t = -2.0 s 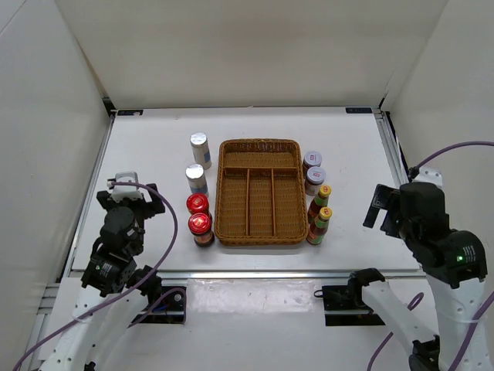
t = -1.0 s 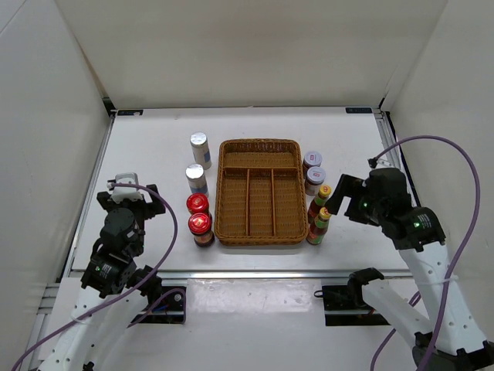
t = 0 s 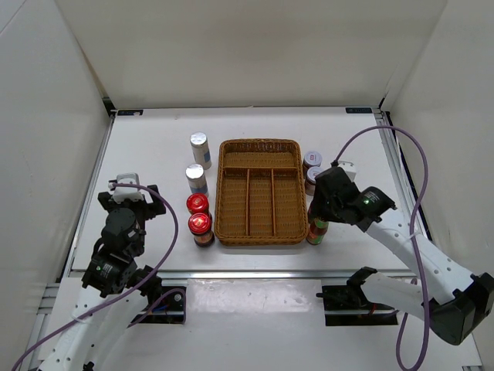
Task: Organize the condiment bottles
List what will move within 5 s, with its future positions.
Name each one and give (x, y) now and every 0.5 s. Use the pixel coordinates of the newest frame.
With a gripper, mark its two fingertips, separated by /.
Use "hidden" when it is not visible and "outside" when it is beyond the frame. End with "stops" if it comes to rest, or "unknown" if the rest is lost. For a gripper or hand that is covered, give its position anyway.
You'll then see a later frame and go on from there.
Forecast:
yellow-capped sauce bottle: (319, 226) (319, 226) (325, 225) (313, 203) (297, 188) (291, 186) stops
robot's right gripper: (313, 211)/(330, 214) (318, 213)/(329, 214) (326, 214)/(338, 215) (317, 190)/(328, 191) (288, 170)/(299, 169) (279, 171)/(297, 169) (285, 152)/(317, 152) (314, 188)/(345, 190) (314, 201)/(342, 203) (310, 192)/(333, 193) (320, 194)/(332, 195)

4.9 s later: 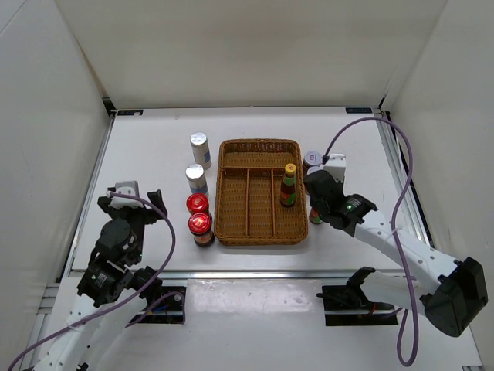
yellow-capped sauce bottle: (320, 204) (331, 205) (307, 200) (295, 205) stops
robot's right gripper: (319, 193)/(330, 194) (331, 193)/(343, 194) (307, 186)/(319, 185) (290, 195)/(301, 193) (282, 187)/(311, 183) (318, 142)/(351, 147) (305, 142)/(331, 146) (298, 163)/(321, 166) (298, 164)/(319, 167) (299, 154)/(321, 158) (303, 151)/(324, 155)

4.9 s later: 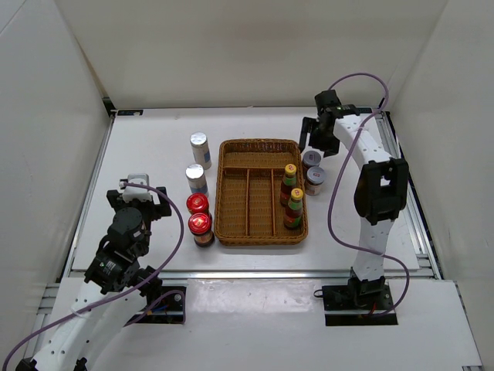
small white-lidded jar: (312, 164) (312, 164) (313, 162) (312, 146) (289, 149) (285, 154) stops
small white-lidded jar: (314, 181) (314, 181) (314, 181) (314, 181) (314, 181) (314, 181) (314, 181) (314, 181) (314, 181) (325, 170) (281, 154)
robot's right gripper: (302, 151)/(324, 155) (304, 155)/(324, 159) (306, 157)/(322, 160) (306, 138)/(323, 141) (283, 137)/(300, 138) (278, 147)/(294, 147) (293, 134)/(319, 136) (311, 172)/(337, 176) (307, 176)/(331, 180) (316, 172)/(335, 174) (280, 119)/(301, 118)

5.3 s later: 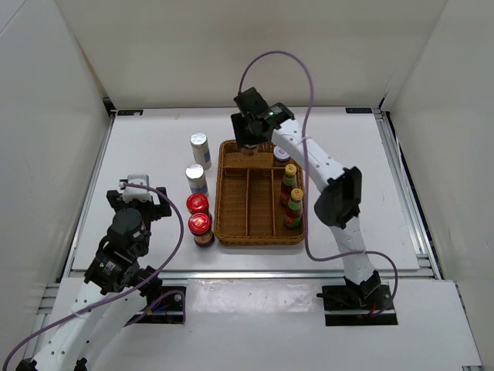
small white-lidded jar: (249, 143) (253, 153) (255, 155) (255, 155) (255, 155) (255, 155) (255, 155) (255, 155) hidden hidden hidden
red-lidded sauce jar: (199, 209) (199, 209) (199, 209) (199, 209) (199, 209) (199, 208) (200, 201) (212, 180) (241, 171) (256, 172) (261, 176)
robot's left gripper: (131, 191)/(162, 189) (133, 191)/(163, 190) (135, 190)/(165, 190) (163, 189)/(190, 191) (186, 206)/(211, 205) (188, 209)/(209, 208) (188, 200)/(209, 199) (200, 173)/(222, 173) (233, 165)/(254, 167) (251, 164)/(271, 166) (252, 171)/(272, 173)
robot's right gripper: (243, 143)/(260, 139) (248, 150)/(265, 147) (248, 151)/(272, 147) (351, 148)/(387, 152) (343, 208)/(377, 210) (351, 210)/(386, 213) stops

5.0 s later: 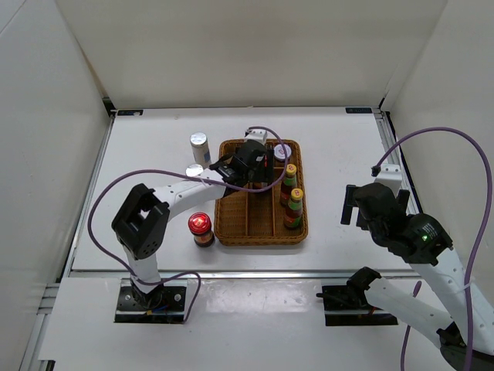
red-lidded sauce jar: (201, 230) (201, 230) (201, 230) (201, 230) (202, 230) (203, 230) (201, 224) (219, 198) (254, 201) (258, 201) (259, 206)
robot's left gripper: (252, 170)/(272, 172) (245, 166)/(270, 168) (201, 189)/(228, 188) (194, 206)/(221, 205) (189, 214)/(216, 212) (190, 222)/(217, 221) (186, 217)/(208, 216) (209, 185)/(234, 187) (247, 179)/(268, 189) (256, 185)/(276, 193) (252, 187)/(275, 197)

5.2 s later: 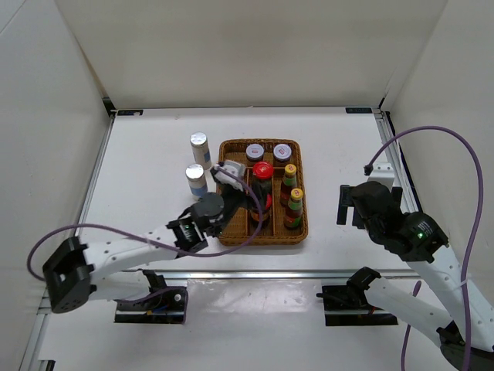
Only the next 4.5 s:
silver-topped shaker with blue label: (197, 182) (197, 182) (197, 182) (196, 184) (202, 151) (233, 165) (234, 173) stops
robot's left gripper: (242, 171)/(268, 181) (172, 165)/(200, 163) (177, 169)/(203, 167) (186, 173)/(203, 172) (184, 141)/(204, 142) (226, 153)/(244, 157) (226, 163)/(243, 168) (210, 136)/(236, 140) (185, 133)/(209, 131) (188, 145)/(206, 143)

